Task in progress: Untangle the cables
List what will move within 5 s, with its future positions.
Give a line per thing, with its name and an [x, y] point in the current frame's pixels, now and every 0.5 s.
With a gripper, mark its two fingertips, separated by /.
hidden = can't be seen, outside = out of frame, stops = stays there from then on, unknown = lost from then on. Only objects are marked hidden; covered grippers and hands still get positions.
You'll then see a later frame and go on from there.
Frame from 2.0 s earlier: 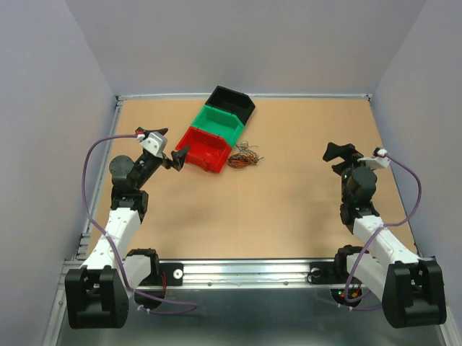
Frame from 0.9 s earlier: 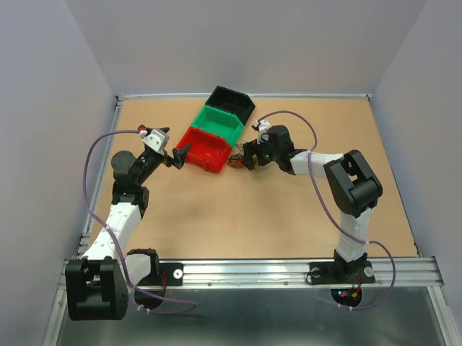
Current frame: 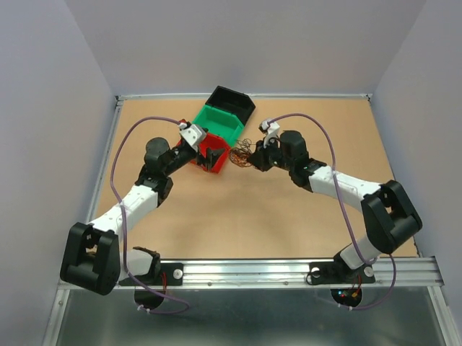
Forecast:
tangled cable bundle: [243, 154] [246, 127] [250, 139] [255, 146] [260, 153] [244, 173] [239, 177] [236, 177] [232, 167] [245, 153] [276, 142]
thin orange cable: [242, 154] [245, 128] [250, 141] [253, 147] [257, 152] [243, 166] [240, 169] [240, 159] [237, 128] [235, 99] [243, 95]
robot's left gripper: [208, 130]/[224, 148] [215, 119]/[231, 134] [230, 134]/[241, 150] [243, 146]/[243, 146] [243, 147]/[243, 147] [239, 144]/[239, 144] [241, 147]/[241, 147] [248, 128]/[248, 128] [232, 53]/[232, 53] [221, 22]/[221, 22] [182, 34]/[182, 34]
robot's right gripper: [247, 158]/[248, 158] [252, 133]/[252, 132] [255, 144]/[255, 144] [254, 150]/[255, 150] [261, 160]/[263, 159] [273, 158]/[276, 157] [256, 174]/[267, 165] [236, 173]/[242, 164] [234, 162]/[236, 159] [244, 154]/[244, 154] [290, 142]/[290, 142]

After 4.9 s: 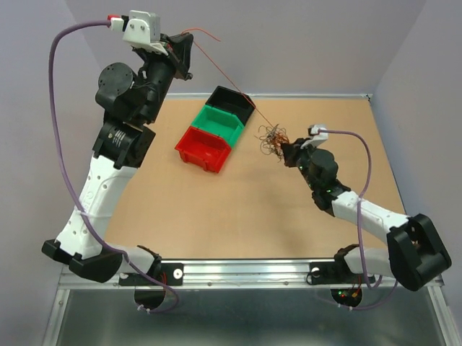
tangled cable bundle: [274, 141] [289, 154] [261, 183] [253, 194] [255, 195] [253, 197] [251, 193] [250, 192] [250, 192] [250, 192] [246, 179]
thin orange cable: [241, 93] [254, 111] [251, 137] [253, 148] [252, 150] [250, 158] [250, 172] [250, 175] [250, 175] [250, 175] [249, 162]
robot's left gripper: [187, 31]/[187, 31] [201, 56]/[201, 56] [252, 90]/[252, 90] [252, 89]/[252, 89] [251, 83]/[251, 83] [244, 103]/[249, 105] [218, 107]/[237, 116] [231, 129]/[245, 148] [243, 139]/[252, 159] [252, 154]/[252, 154] [256, 135]/[256, 135]
robot's right gripper: [284, 144]/[284, 144] [301, 154]/[310, 156] [274, 174]/[290, 166] [255, 179]/[265, 164] [245, 165]/[245, 165] [250, 165]/[250, 165] [252, 164]/[252, 164] [254, 162]/[254, 162] [253, 164]/[253, 164] [251, 164]/[251, 164] [247, 166]/[249, 165]

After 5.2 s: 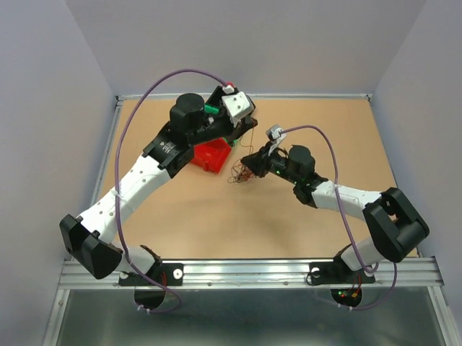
tangled cable bundle: [243, 171] [244, 182] [252, 178] [262, 174] [281, 172] [294, 170] stops
thin orange cable: [248, 153] [246, 119] [232, 97] [214, 80] [187, 89] [182, 112] [227, 119] [225, 117] [226, 121] [224, 135] [208, 138]
robot's left gripper: [258, 122]/[258, 122] [240, 47]/[240, 47] [198, 15]/[198, 15] outside outside [123, 11]/[123, 11] [202, 46]/[202, 46] [191, 44]/[191, 44] [189, 43]/[189, 43] [210, 95]/[210, 95] [148, 79]/[148, 79]
robot's right gripper: [242, 159]/[243, 158] [245, 166]/[249, 164] [261, 171]/[268, 169] [273, 174]/[273, 174] [302, 170]/[302, 170] [309, 168]/[320, 174] [278, 174]/[295, 169] [253, 182]/[265, 168] [243, 170]/[243, 170] [235, 125]/[240, 118] [232, 167]/[242, 150]

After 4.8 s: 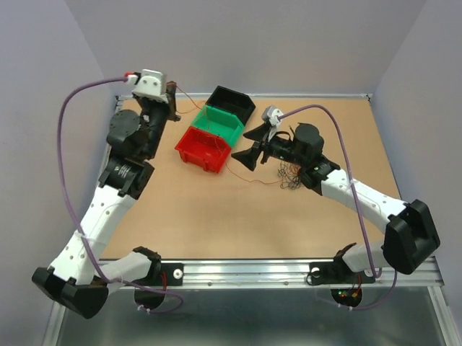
tangled cable bundle: [294, 173] [294, 173] [294, 173] [291, 173] [284, 174] stops
thin orange cable: [218, 143] [196, 132] [190, 128] [201, 115] [209, 113] [212, 126] [214, 139] [214, 145] stops
robot's left gripper: [175, 82]/[175, 82] [135, 77]/[135, 77] [130, 77]/[130, 77] [156, 80]/[156, 80] [178, 92]/[178, 92] [187, 104]/[187, 104] [194, 127]/[194, 127] [189, 130]/[189, 130] [191, 137]/[192, 137] [184, 132]/[197, 137] [182, 125]/[197, 132]
robot's right gripper: [231, 152]/[243, 134] [232, 173]/[241, 156] [236, 171]/[236, 170] [217, 138]/[217, 138] [214, 87]/[214, 87] [213, 115]/[213, 115] [206, 129]/[206, 129] [203, 136]/[203, 136] [208, 132]/[208, 132] [214, 129]/[214, 129] [212, 130]/[212, 130]

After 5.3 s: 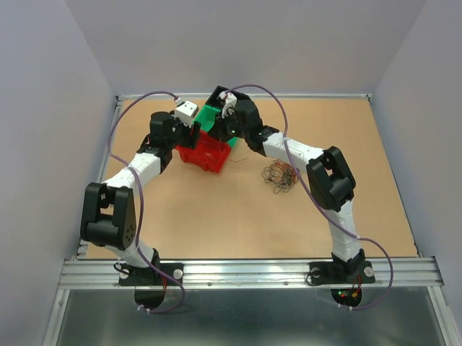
thin orange cable: [214, 145] [214, 145] [213, 145] [210, 144] [207, 142] [207, 142] [206, 142] [209, 142] [209, 143] [205, 142] [200, 136]
robot's left gripper: [187, 128]/[200, 135] [192, 128]/[202, 134] [200, 129]/[200, 129] [190, 127]/[190, 127] [189, 127]/[189, 127] [189, 127]/[189, 127] [189, 127]/[189, 127] [186, 128]/[186, 128] [185, 131]/[185, 131] [181, 131]/[181, 131] [181, 130]/[181, 130]
robot's right gripper: [207, 134]/[207, 134] [204, 136]/[204, 136] [203, 136]/[203, 136] [207, 147]/[215, 142] [210, 153]/[217, 147] [211, 157]/[215, 153] [214, 157]/[214, 157] [224, 159]/[224, 159] [236, 161]/[236, 161] [220, 149]/[220, 149] [203, 141]/[203, 141]

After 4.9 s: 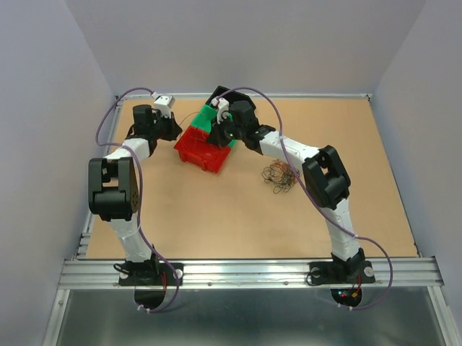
thin orange cable: [200, 136] [200, 138] [201, 141] [203, 143] [204, 144] [205, 145] [205, 147] [205, 150] [205, 152] [201, 155] [199, 156]
red bin: [204, 149] [204, 149] [204, 149] [204, 149] [204, 149] [204, 149] [204, 149] [205, 150] [205, 152] [201, 155] [199, 158]
black bin: [231, 105] [231, 105] [231, 105] [231, 105] [231, 105] [231, 105] [231, 105] [231, 106] [232, 108] [233, 112] [233, 115]
robot's left gripper: [182, 130]/[182, 130] [187, 130]/[187, 130] [190, 129]/[190, 129] [191, 131]/[191, 131] [192, 132]/[192, 132] [192, 133]/[192, 133] [187, 132]/[195, 136] [183, 125]/[194, 131] [181, 125]/[192, 130] [176, 125]/[188, 130] [163, 120]/[177, 124]
robot's right gripper: [206, 141]/[206, 141] [200, 143]/[200, 143] [205, 146]/[206, 145] [209, 142]/[216, 137] [205, 136]/[214, 130] [205, 135]/[206, 135] [206, 140]/[206, 140] [207, 151]/[207, 151] [200, 161]/[200, 161] [196, 167]/[196, 166] [193, 161]/[201, 152]

